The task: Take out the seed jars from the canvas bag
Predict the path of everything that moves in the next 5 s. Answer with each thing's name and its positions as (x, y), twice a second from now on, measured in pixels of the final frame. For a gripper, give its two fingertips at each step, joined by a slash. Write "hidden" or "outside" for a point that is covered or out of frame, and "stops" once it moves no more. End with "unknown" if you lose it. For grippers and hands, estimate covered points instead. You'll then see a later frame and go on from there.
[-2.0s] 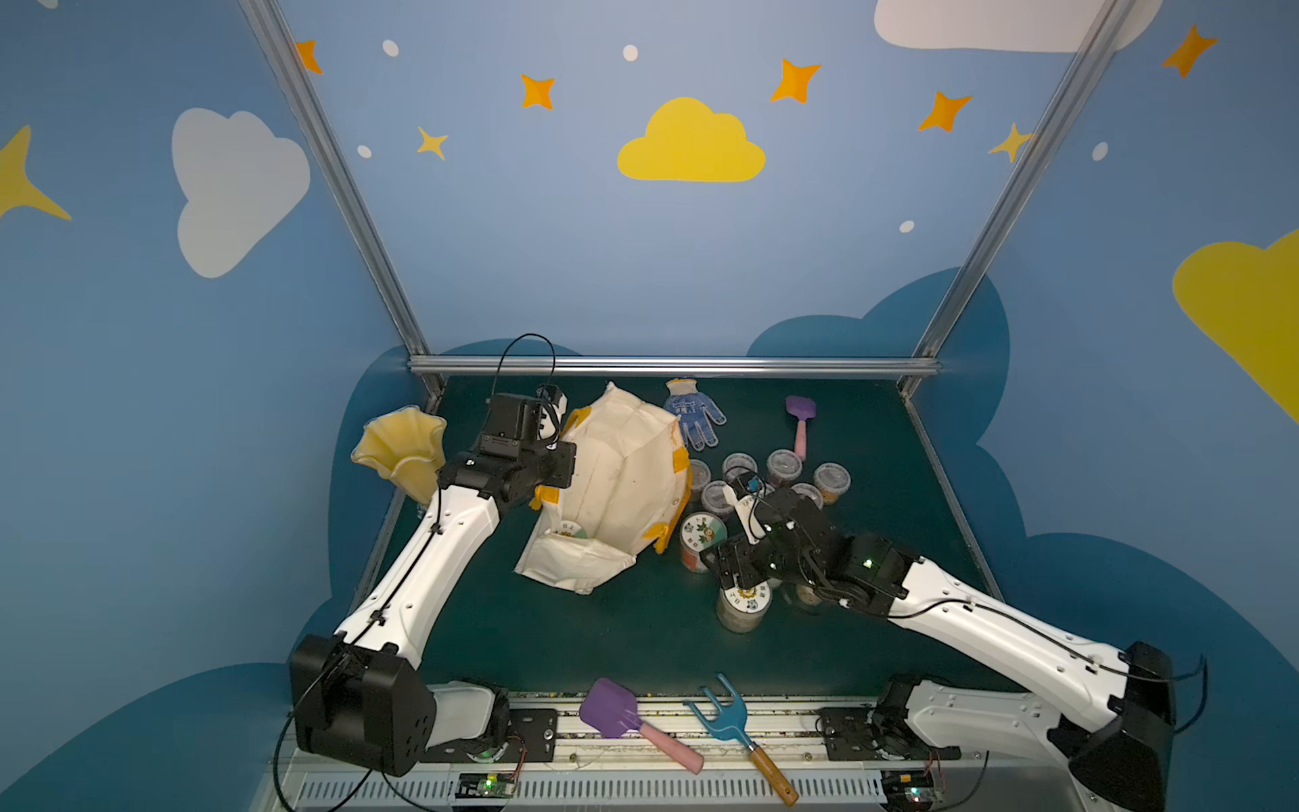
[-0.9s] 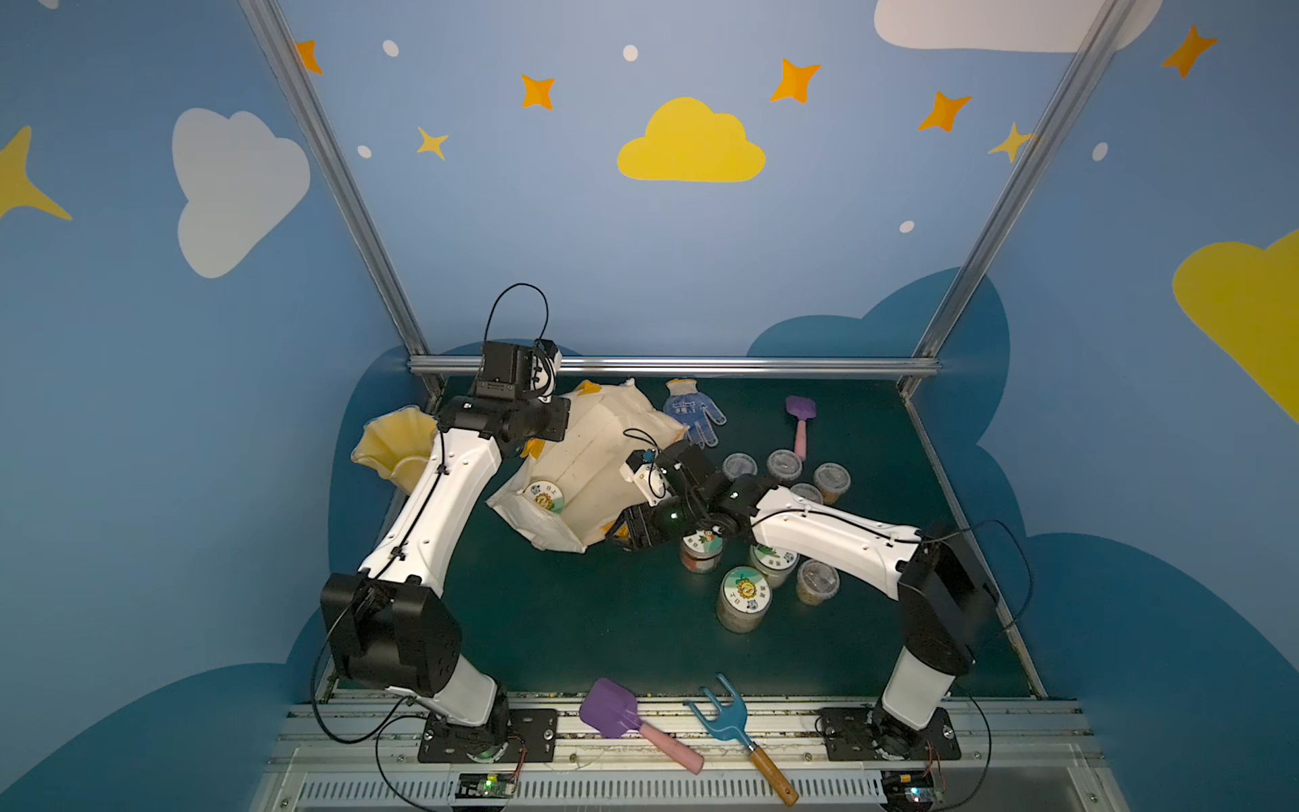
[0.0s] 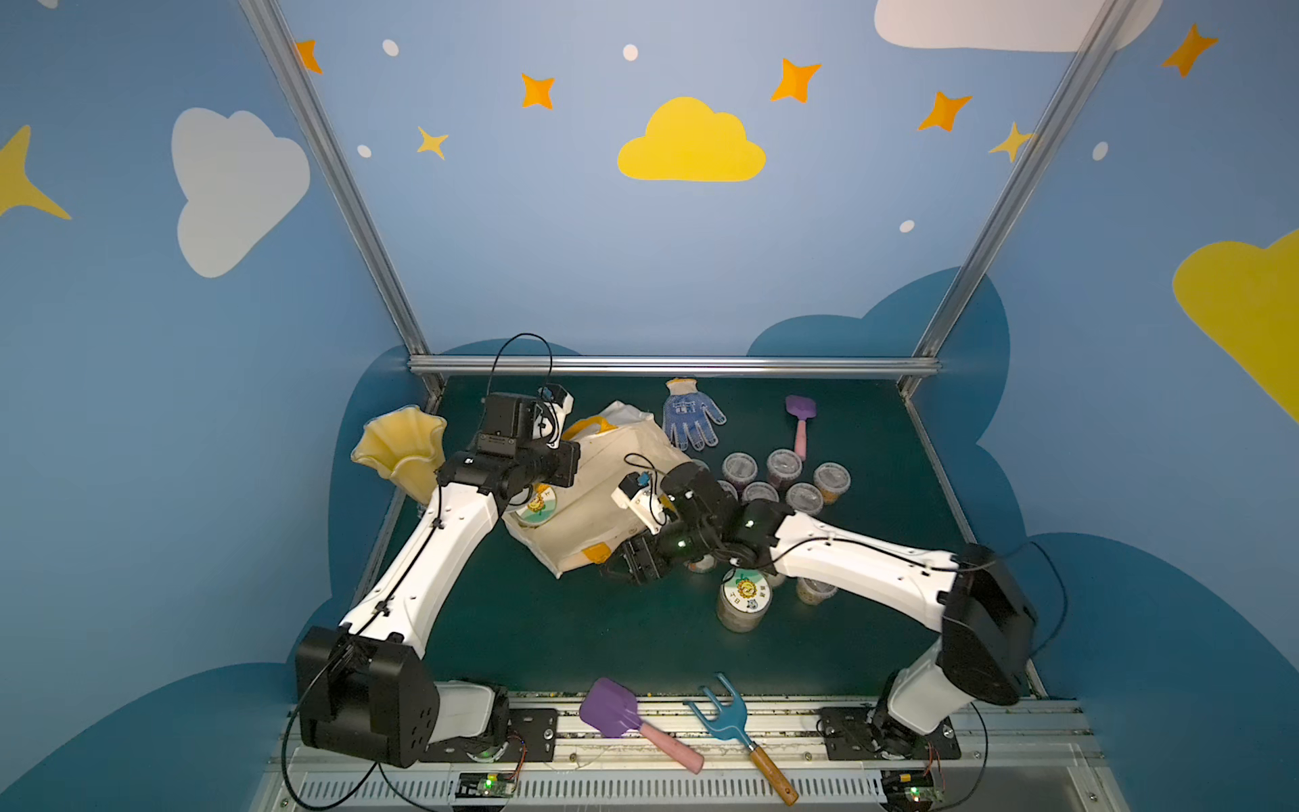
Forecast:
seed jar with sunflower label lid: (534, 503) (542, 512) (542, 512) (542, 512) (542, 513) (544, 514) (550, 522) (550, 524) (549, 523) (551, 521) (557, 516)
right gripper: (613, 574)/(601, 564) (597, 544)/(589, 534) (581, 550)/(571, 530) (564, 555)/(554, 526) (566, 547)/(559, 516) (570, 540)/(566, 510) (570, 540)/(559, 514) (564, 541)/(545, 515) (556, 535)/(538, 510) (554, 541)/(537, 519) (561, 535)/(556, 514)

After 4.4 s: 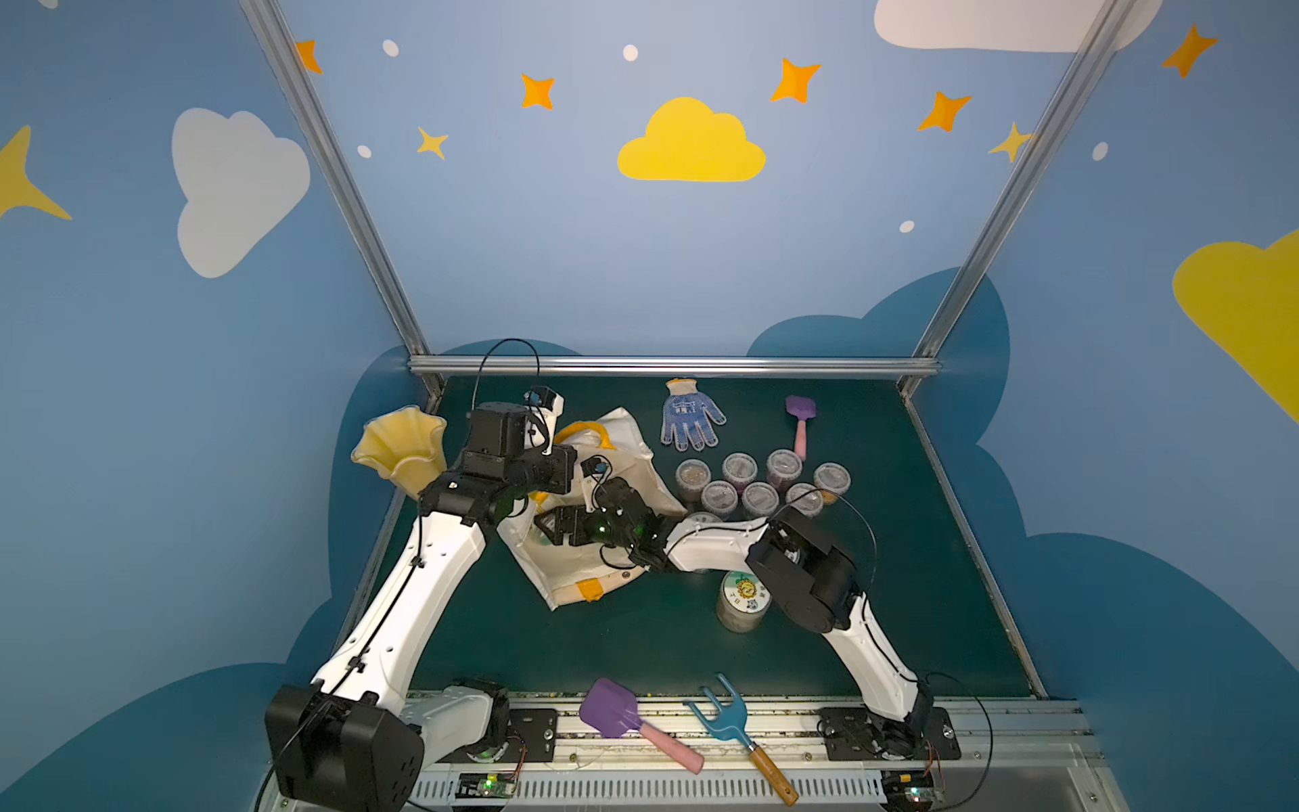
seed jar with sunflower label lid: (550, 522) (556, 517) (562, 512) (574, 512) (623, 542) (684, 572) (695, 593) (698, 605) stops
right gripper: (552, 542)/(534, 520) (559, 536)/(552, 515) (567, 530)/(570, 510) (578, 530)/(592, 509) (627, 564)/(645, 530) (688, 593)/(695, 557) (695, 613)/(686, 579) (690, 624)/(675, 593) (684, 624)/(666, 597) (680, 574)/(666, 547) (652, 544)/(645, 526)

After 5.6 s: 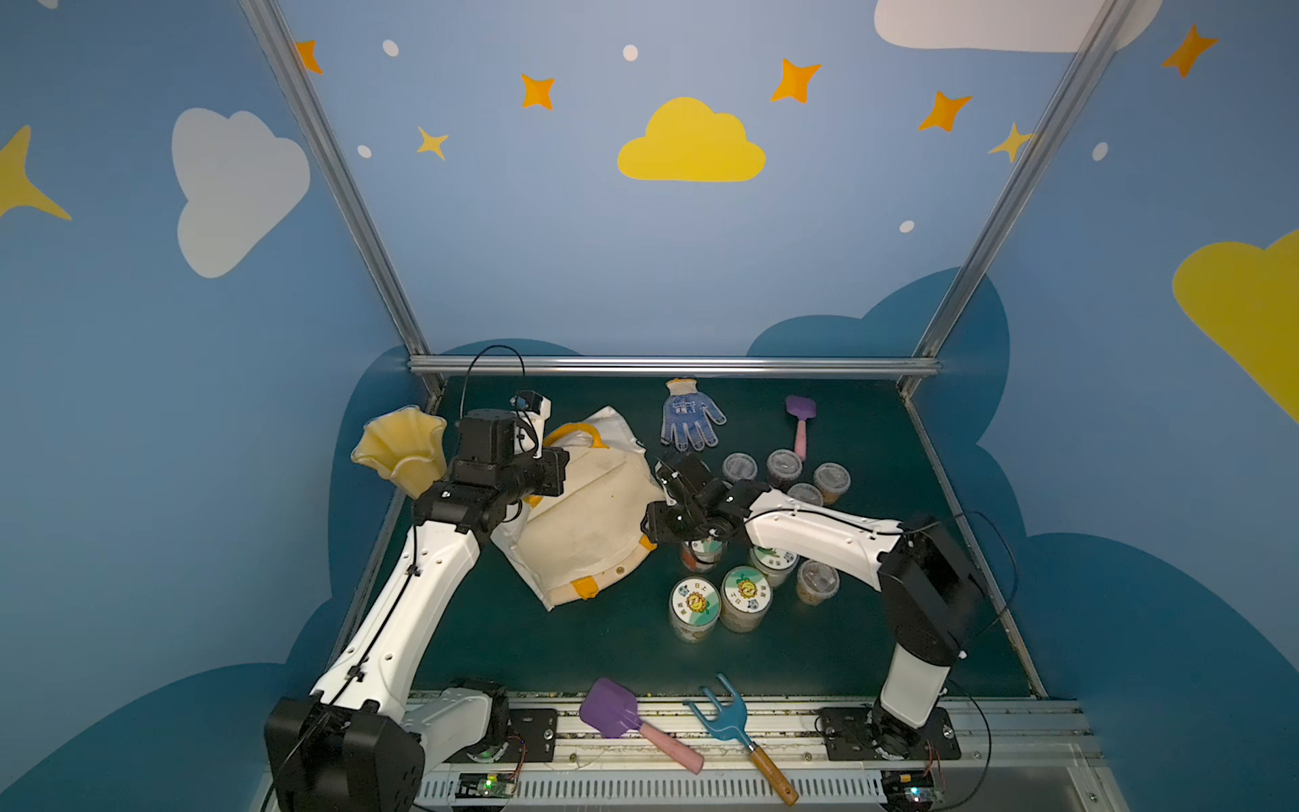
cream canvas bag with yellow handles: (585, 507) (582, 503) (582, 479) (590, 489) (597, 499) (603, 507) (602, 507) (593, 502) (597, 505) (598, 504) (609, 502)
left gripper: (558, 481)/(554, 489) (556, 481)/(552, 489) (554, 479)/(550, 487) (563, 470)/(559, 478) (573, 461)/(568, 469) stops
right gripper: (649, 538)/(643, 522) (652, 530)/(647, 518) (649, 457)/(645, 449) (653, 460)/(649, 451) (657, 462)/(653, 453) (660, 469)/(656, 459) (666, 499)/(660, 489) (669, 495)/(663, 485) stops

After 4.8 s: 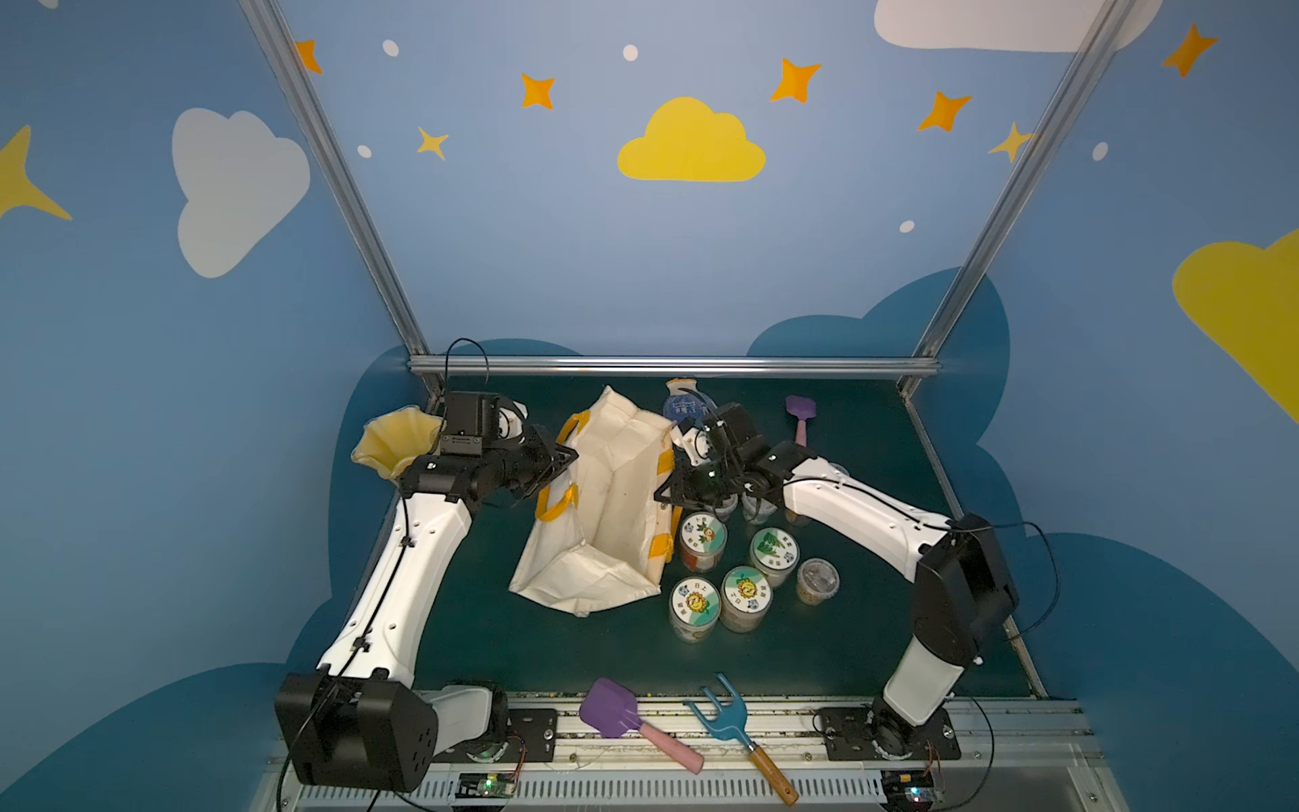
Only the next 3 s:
cream canvas bag with yellow handles: (599, 503) (625, 499) stops
left gripper: (576, 453)/(572, 461) (570, 457)/(563, 471) (548, 457)/(537, 476) (499, 532)/(499, 550) (520, 501)/(520, 520) (538, 497)/(540, 518) (538, 497)/(540, 518)
right gripper: (660, 501)/(654, 493) (671, 464)/(664, 454) (715, 456)/(709, 441) (840, 503)/(842, 481) (854, 518)/(863, 497) (836, 518)/(842, 499) (824, 524)/(828, 505)

